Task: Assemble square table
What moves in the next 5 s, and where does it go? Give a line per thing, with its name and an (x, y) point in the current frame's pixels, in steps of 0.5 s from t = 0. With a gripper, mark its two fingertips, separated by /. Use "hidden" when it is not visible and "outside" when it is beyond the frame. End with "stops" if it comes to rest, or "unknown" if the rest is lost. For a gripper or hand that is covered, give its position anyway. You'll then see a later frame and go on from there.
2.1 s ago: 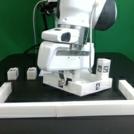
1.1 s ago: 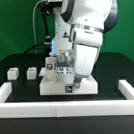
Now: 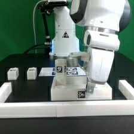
white square tabletop: (81, 88) (91, 90) (100, 91) stops
gripper: (89, 93)/(89, 92) (99, 96)/(99, 95) (110, 99)/(110, 98) (108, 100)/(106, 96) (108, 100)/(104, 90) (105, 91)/(103, 83) (98, 71)/(106, 67) (92, 71)/(103, 67) (68, 69)/(86, 66) (43, 67)/(65, 64) (21, 66)/(44, 65)

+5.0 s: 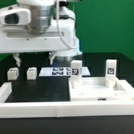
gripper: (21, 66)/(44, 65) (17, 67)/(39, 67) (19, 68)/(40, 68) (23, 69)/(42, 68) (24, 70)/(43, 69) (22, 71)/(40, 70) (22, 72)/(40, 71) (23, 72)/(40, 71) (24, 73)/(41, 73) (29, 73)/(37, 73) (29, 73)/(36, 73)

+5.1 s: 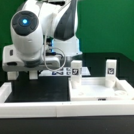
white table leg: (33, 73) (36, 65) (37, 63) (35, 62) (34, 62) (38, 62) (41, 63) (56, 57) (63, 57) (74, 59) (86, 61)
gripper: (29, 73)/(36, 73) (32, 59)/(40, 58) (32, 63)/(40, 62) (30, 59)/(39, 58) (30, 61)/(39, 60) (24, 57)/(33, 57) (32, 60)/(42, 60) (54, 52)/(64, 52) (54, 53)/(64, 53) (82, 58)/(94, 57) (80, 58)/(91, 57)

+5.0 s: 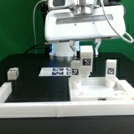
white table leg: (86, 61) (104, 65) (112, 67) (113, 69) (119, 72) (121, 76) (122, 78) (121, 79) (120, 79) stops
gripper: (80, 58)/(91, 57) (95, 61)/(106, 60) (105, 63)/(116, 62) (110, 65)/(121, 64) (113, 67)/(125, 67) (116, 72)/(127, 71) (116, 75)/(127, 74) (117, 77)/(128, 76) (115, 78)/(129, 77) (110, 78)/(133, 77) (108, 72)/(133, 70)

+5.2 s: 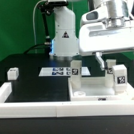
white table leg: (120, 80) (120, 80) (120, 80) (120, 80) (120, 80) (120, 80) (120, 80) (121, 81) (123, 81) stops
gripper: (108, 69)/(133, 67) (107, 73)/(132, 70) (109, 74)/(133, 70) (111, 76)/(128, 73) (114, 75)/(125, 73) (113, 75)/(125, 75) (114, 75)/(124, 76) (116, 74)/(122, 76) (112, 74)/(127, 76) (109, 74)/(133, 75) (110, 74)/outside

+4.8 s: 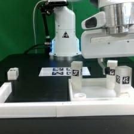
gripper: (110, 74)/outside (110, 75)/outside (111, 75)/(132, 74) (116, 75)/(127, 74) (117, 74)/(128, 74) (117, 74)/(126, 75) (118, 74)/(125, 76) (119, 74)/(124, 76) (113, 74)/(132, 76) (111, 75)/outside (110, 75)/outside

